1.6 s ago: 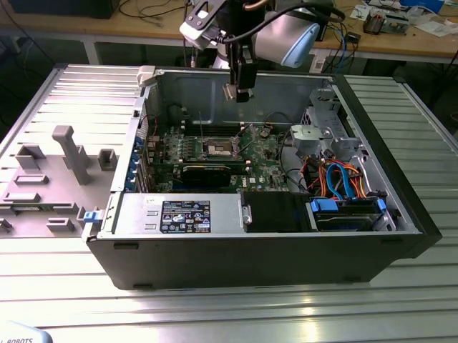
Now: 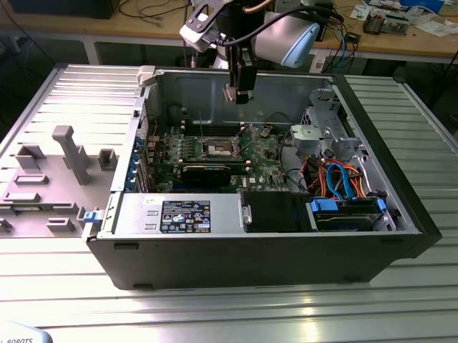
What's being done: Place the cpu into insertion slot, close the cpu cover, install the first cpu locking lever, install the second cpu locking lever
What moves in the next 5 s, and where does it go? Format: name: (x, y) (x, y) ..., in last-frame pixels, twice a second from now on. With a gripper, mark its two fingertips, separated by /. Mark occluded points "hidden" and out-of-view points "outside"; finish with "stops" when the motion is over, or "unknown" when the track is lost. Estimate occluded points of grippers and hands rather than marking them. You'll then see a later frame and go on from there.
square silver CPU: (238, 94) (238, 96) (235, 98) (234, 99) (233, 100) (232, 102) (231, 104) (230, 106) (230, 109) (228, 112) (226, 116)
gripper: (241, 104)/(236, 89) (240, 106)/(236, 92) (237, 107)/(233, 93) (236, 108)/(232, 94) (235, 109)/(232, 95) (235, 110)/(232, 95) (234, 112)/(231, 98) (233, 115)/(230, 101) (230, 118)/(228, 104) (228, 120)/(226, 107) (227, 124)/(225, 110)

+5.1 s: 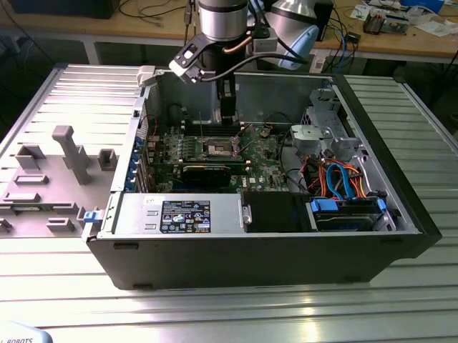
square silver CPU: (226, 116) (225, 121) (224, 125) (223, 128) (222, 130) (222, 133) (221, 135) (221, 135) (221, 136) (221, 138) (220, 141)
gripper: (227, 125)/(225, 111) (226, 129)/(225, 115) (225, 134)/(223, 121) (224, 139)/(222, 125) (223, 142)/(222, 129) (223, 144)/(222, 130) (223, 144)/(222, 130) (223, 144)/(222, 130) (223, 144)/(222, 130) (222, 146)/(221, 132) (222, 149)/(221, 136)

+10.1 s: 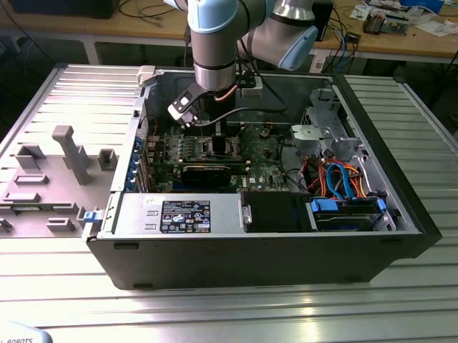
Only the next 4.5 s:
gripper: (220, 156)/(219, 141) (220, 156)/(219, 140) (220, 157)/(219, 142) (220, 153)/(219, 136) (220, 150)/(219, 137) (220, 146)/(220, 142) stops

